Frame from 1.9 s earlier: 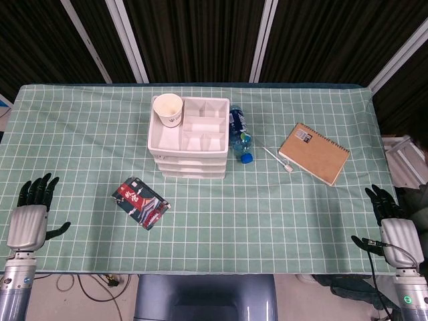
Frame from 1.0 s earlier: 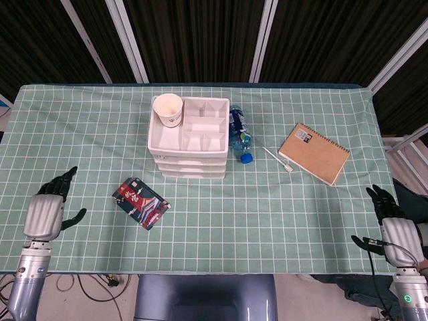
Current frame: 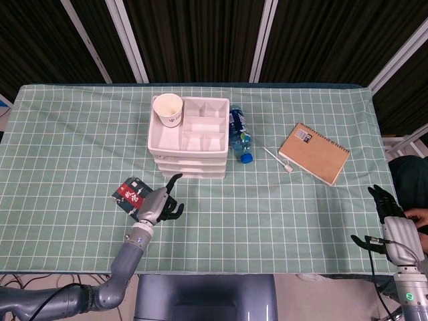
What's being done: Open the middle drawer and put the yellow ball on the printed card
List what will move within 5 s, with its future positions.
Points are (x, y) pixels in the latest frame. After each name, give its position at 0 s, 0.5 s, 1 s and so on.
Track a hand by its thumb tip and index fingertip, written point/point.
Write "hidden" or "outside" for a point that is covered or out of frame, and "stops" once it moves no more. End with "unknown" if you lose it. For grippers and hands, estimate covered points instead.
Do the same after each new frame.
clear plastic drawer: (191, 146) (191, 146) (191, 146) (191, 146) (192, 145) (194, 148) (195, 154) (195, 154) (195, 154) (195, 162) (194, 175)
yellow ball: hidden hidden hidden hidden hidden hidden (195, 165) (195, 165) (195, 165) (195, 172) (194, 183)
small brass bell: hidden hidden hidden hidden hidden hidden (172, 169) (172, 169) (172, 169) (171, 175) (170, 184)
left robot hand: (183, 205)/(182, 175) (196, 200)/(193, 172) (200, 196)/(196, 170) (203, 194)/(200, 170) (207, 193)/(203, 169) (209, 195)/(206, 173) (202, 207)/(204, 186) (197, 205)/(202, 181) (186, 196)/(190, 173) (181, 196)/(185, 182) (177, 204)/(181, 195)

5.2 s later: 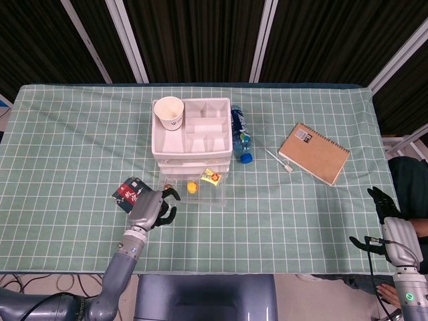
yellow ball: (193, 187) (192, 190) (193, 190) (193, 190) (193, 190) (193, 190) (193, 190) (193, 190) (193, 191) (183, 194) (146, 206)
left robot hand: (175, 208)/(179, 199) (177, 206)/(182, 194) (183, 199)/(187, 183) (177, 191)/(190, 169) (183, 192)/(196, 172) (189, 194)/(201, 178) (189, 194)/(201, 180) (190, 194)/(200, 183) (189, 195)/(199, 184) (179, 198)/(188, 186) (141, 210)/(150, 198)

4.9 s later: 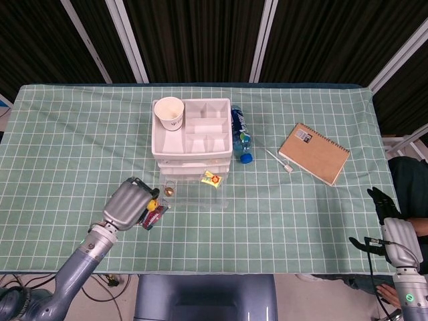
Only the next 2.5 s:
yellow ball: (152, 205) (129, 208) (128, 209) (136, 208) stops
left robot hand: (147, 209)/(156, 197) (125, 214)/(133, 201) (124, 214)/(132, 202) (132, 214)/(139, 200) (124, 216)/(131, 190) (89, 224)/(88, 185)

